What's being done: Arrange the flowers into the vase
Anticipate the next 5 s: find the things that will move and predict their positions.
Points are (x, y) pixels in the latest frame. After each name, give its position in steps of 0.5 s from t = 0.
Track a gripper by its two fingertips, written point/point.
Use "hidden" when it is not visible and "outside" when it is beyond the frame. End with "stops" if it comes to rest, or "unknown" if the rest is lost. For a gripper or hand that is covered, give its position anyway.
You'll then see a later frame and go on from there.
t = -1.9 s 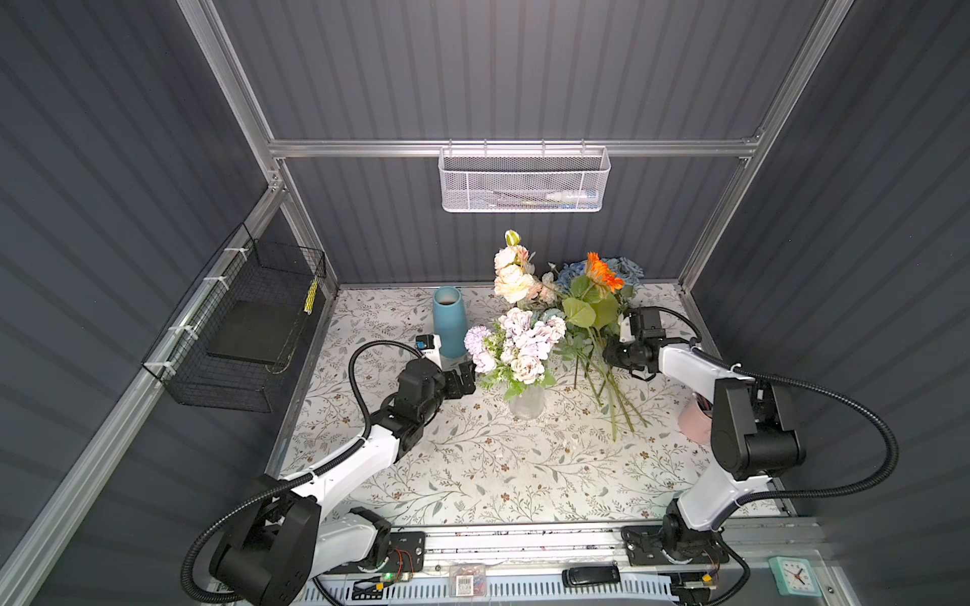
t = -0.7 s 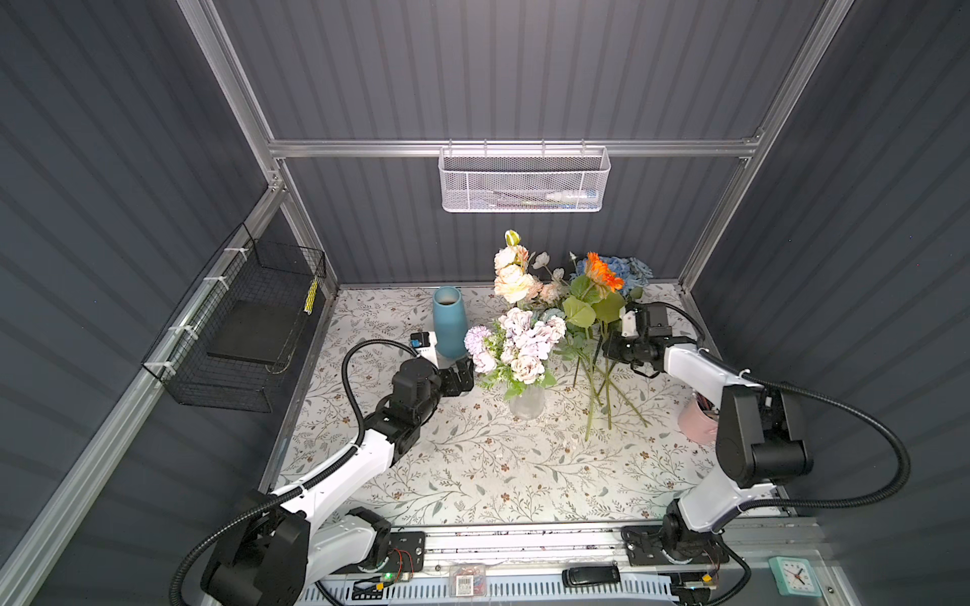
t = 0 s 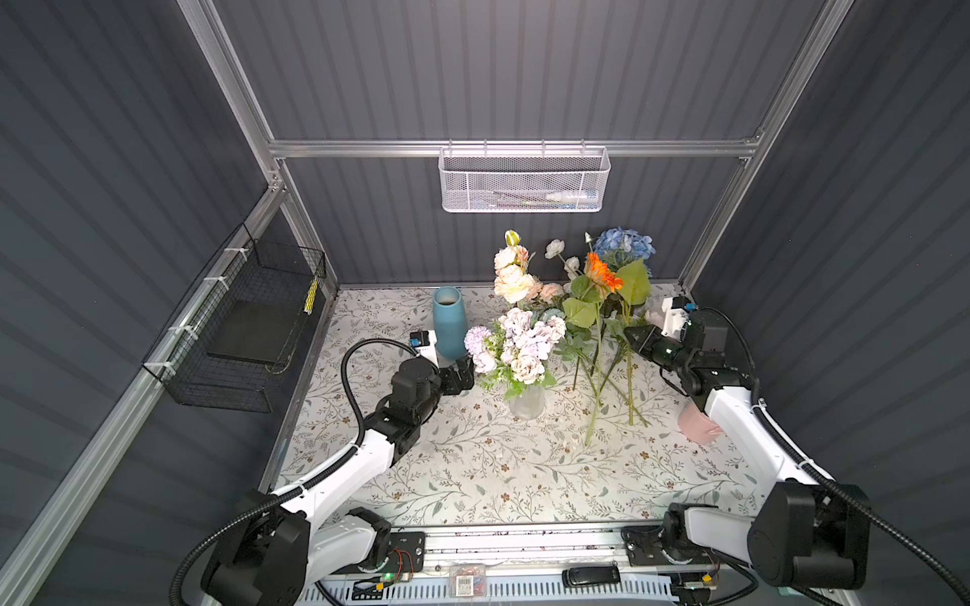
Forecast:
blue hydrangea stem: (626, 283) (634, 298) (609, 320) (606, 320) (616, 308) (639, 278) (662, 248) (664, 235) (650, 235) (691, 227) (656, 240)
robot's right gripper: (626, 331)/(628, 332) (629, 343)/(630, 344) (592, 365)/(597, 367) (595, 350)/(605, 355) (581, 365)/(585, 370) (609, 346)/(610, 346) (642, 308)/(644, 308) (632, 322)/(634, 322) (589, 322)/(590, 321) (603, 306)/(604, 305) (586, 313)/(587, 312)

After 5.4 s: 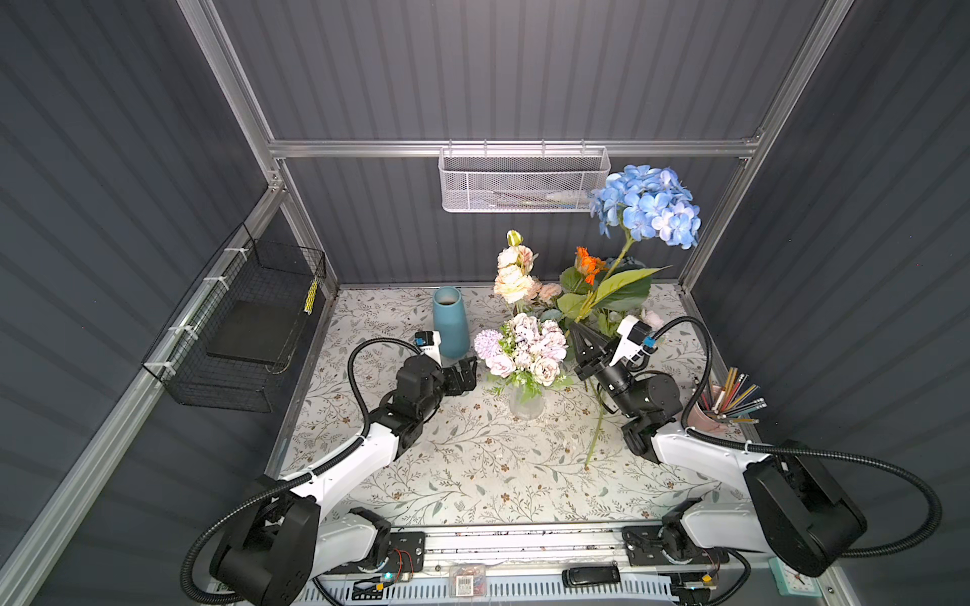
blue hydrangea stem: (624, 255) (602, 265) (627, 283) (640, 303) (616, 298) (613, 297) (614, 297) (619, 296) (607, 299) (609, 306) (601, 306)
robot's left gripper: (442, 363)/(476, 360) (445, 363)/(478, 361) (450, 358)/(482, 359) (445, 362)/(479, 361) (452, 381)/(484, 385) (488, 385)/(518, 398) (499, 359)/(530, 375) (495, 339)/(528, 354) stops
robot's right gripper: (570, 324)/(571, 323) (557, 337)/(558, 337) (556, 343)/(565, 337) (566, 336)/(573, 332) (558, 333)/(561, 331) (555, 335)/(558, 333) (554, 336)/(556, 334) (558, 338)/(561, 337) (548, 346)/(552, 344) (554, 355)/(571, 343) (562, 348)/(575, 340)

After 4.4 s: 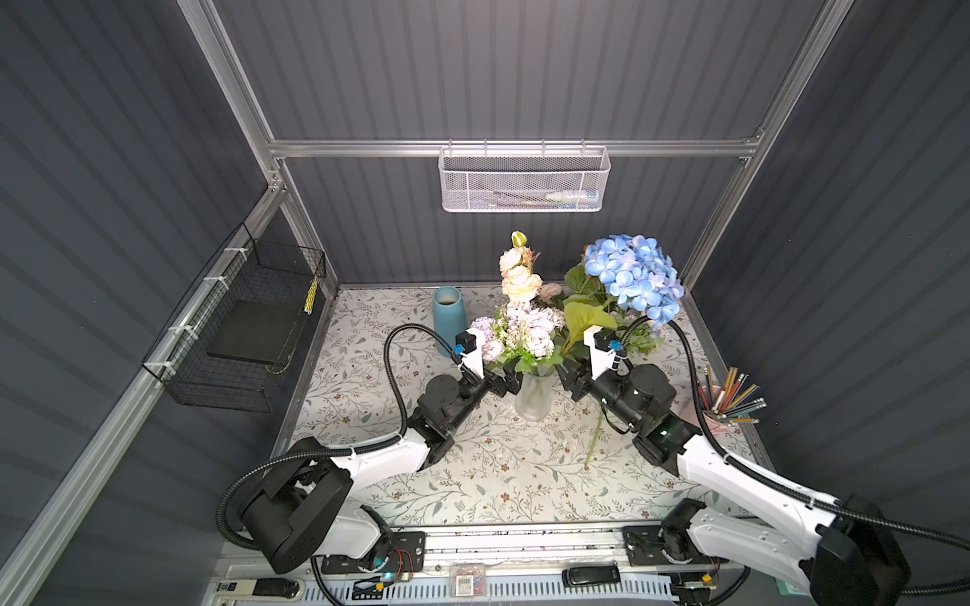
robot's right gripper: (550, 353)/(564, 343) (561, 352)/(577, 342) (562, 342)/(562, 341) (561, 355)/(574, 346) (579, 378)/(595, 372) (586, 361)/(603, 359) (583, 366)/(598, 364) (585, 367)/(599, 364) (585, 373)/(596, 369) (590, 370)/(591, 369) (590, 367)/(601, 363)

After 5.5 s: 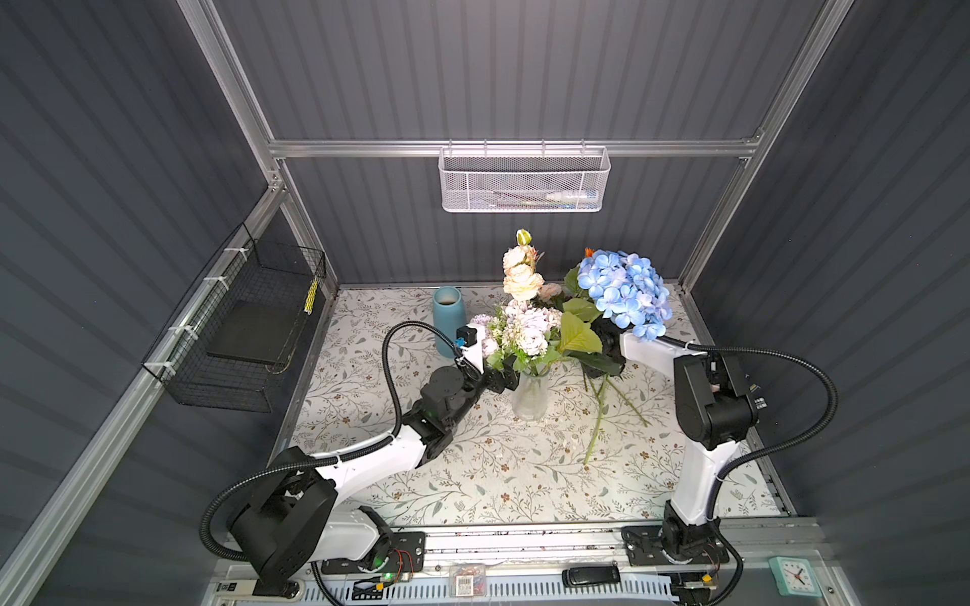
pale blue-white rose stem: (570, 329) (573, 323) (585, 312) (613, 289) (676, 258) (732, 220) (655, 222) (549, 264) (501, 287) (513, 299) (509, 318)
robot's right gripper: (589, 371)/(596, 368) (590, 366)/(591, 365) (591, 355)/(593, 354) (605, 334)/(606, 334) (655, 322)/(656, 322) (681, 311)/(683, 310) (614, 320)/(615, 318) (545, 328)/(547, 327) (523, 326)/(525, 324) (531, 342)/(533, 340) (524, 357)/(526, 355)

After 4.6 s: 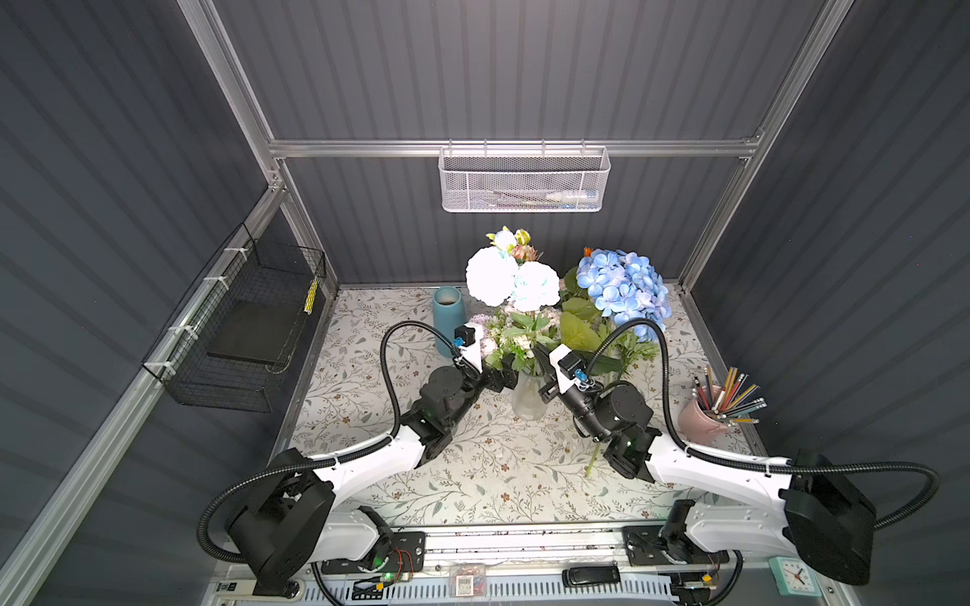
pale blue-white rose stem: (515, 300) (508, 321) (511, 335) (514, 345) (511, 354) (509, 363) (520, 362) (533, 367) (541, 377) stops
robot's left gripper: (486, 337)/(522, 348) (486, 337)/(522, 348) (486, 337)/(522, 348) (486, 337)/(522, 348) (486, 337)/(522, 348) (486, 337)/(522, 348) (486, 337)/(522, 348) (486, 337)/(522, 348) (483, 341)/(519, 352) (461, 347)/(500, 356) (429, 366)/(468, 363)
robot's right gripper: (531, 344)/(533, 342) (524, 359)/(525, 358) (523, 362)/(543, 351) (525, 365)/(547, 349) (508, 380)/(529, 360) (496, 355)/(506, 346) (521, 344)/(524, 342) (521, 360)/(543, 344) (535, 389)/(559, 370) (541, 411)/(572, 392) (523, 399)/(555, 379)

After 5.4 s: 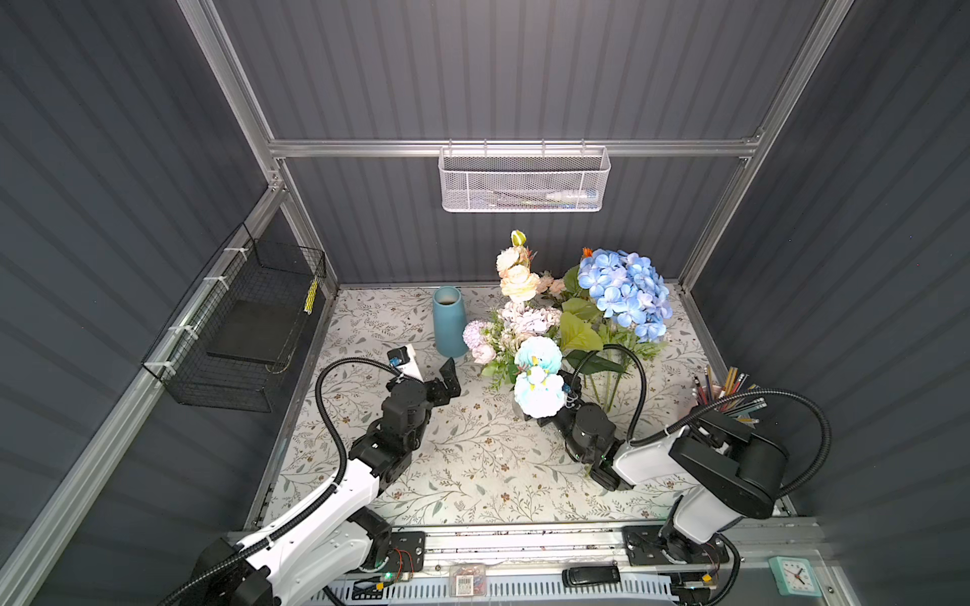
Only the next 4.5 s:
blue hydrangea stem: (606, 315) (609, 314) (602, 302) (578, 271) (559, 252) stops
pale blue-white rose stem: (537, 379) (538, 375) (531, 357) (512, 319) (497, 296) stops
clear glass vase: (529, 394) (532, 391) (528, 381) (516, 346) (504, 328) stops
peach rose stem: (518, 285) (524, 282) (523, 270) (509, 244) (494, 229) stops
pink and white flower bunch: (512, 338) (515, 335) (512, 322) (497, 291) (484, 274) stops
orange flower stem: (584, 289) (588, 288) (584, 277) (563, 249) (546, 234) stops
robot's left gripper: (414, 369)/(452, 361) (413, 367)/(451, 358) (406, 360)/(443, 351) (406, 362)/(442, 353) (405, 362)/(442, 353) (407, 362)/(444, 354) (428, 348)/(463, 346) (435, 317)/(468, 318) (437, 311)/(470, 313) (436, 309)/(466, 311)
robot's right gripper: (518, 385)/(552, 368) (519, 370)/(546, 358) (518, 356)/(541, 346) (501, 322)/(523, 314) (489, 305)/(510, 296) (481, 305)/(507, 294) (494, 318)/(525, 305) (526, 348)/(560, 336) (538, 355)/(573, 343) (545, 353)/(582, 342)

